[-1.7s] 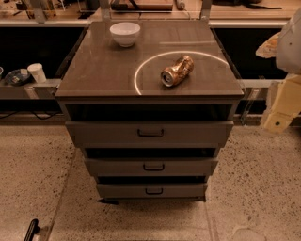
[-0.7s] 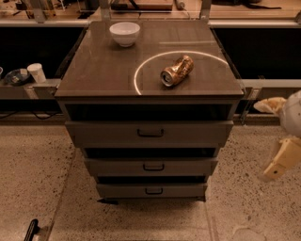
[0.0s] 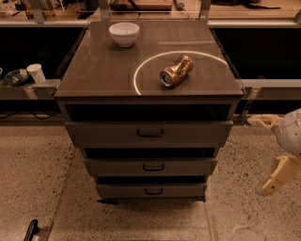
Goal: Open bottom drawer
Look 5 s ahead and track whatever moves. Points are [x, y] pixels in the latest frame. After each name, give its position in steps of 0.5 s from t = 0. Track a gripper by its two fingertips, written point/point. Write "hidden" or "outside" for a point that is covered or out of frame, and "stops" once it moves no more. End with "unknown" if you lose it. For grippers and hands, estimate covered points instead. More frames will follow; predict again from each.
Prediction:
robot gripper with yellow fingers: [248, 120]/[259, 193] [236, 133]/[242, 204] [228, 144]/[233, 213] [223, 155]/[228, 221] [219, 166]/[226, 228] [220, 174]/[227, 232] [214, 173]/[221, 229] [207, 172]/[213, 224] [203, 172]/[206, 219] [200, 174]/[204, 220] [195, 178]/[201, 223]

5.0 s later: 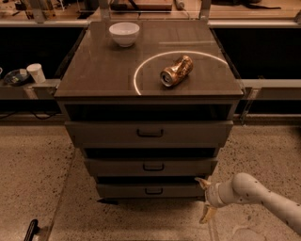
gray drawer with black handle: [152, 187] [152, 187] [152, 187] [152, 187] [152, 187] [152, 188] [152, 189] [152, 193] [152, 197] [152, 198] [152, 200]
robot gripper with yellow fingers: [195, 178]/[201, 223] [193, 184]/[199, 225] [191, 184]/[197, 223] [190, 180]/[194, 218] [189, 178]/[194, 215] [188, 179]/[191, 213] [186, 183]/[187, 207] [186, 191]/[188, 209] [187, 195]/[191, 216] [187, 196]/[194, 226] [188, 198]/[197, 236]

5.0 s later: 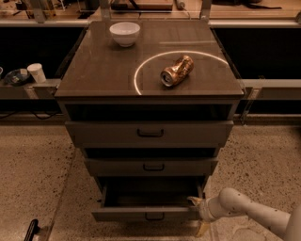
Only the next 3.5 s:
gray drawer with black handle: [152, 200] [152, 200] [152, 200] [152, 200] [153, 205] [153, 210] [153, 213] [153, 213]
robot gripper with yellow fingers: [188, 198]/[197, 236] [186, 196]/[196, 237] [184, 194]/[194, 237] [183, 201]/[189, 233] [186, 213]/[190, 234] [191, 217]/[197, 238] [199, 200]/[211, 239] [204, 194]/[213, 239]

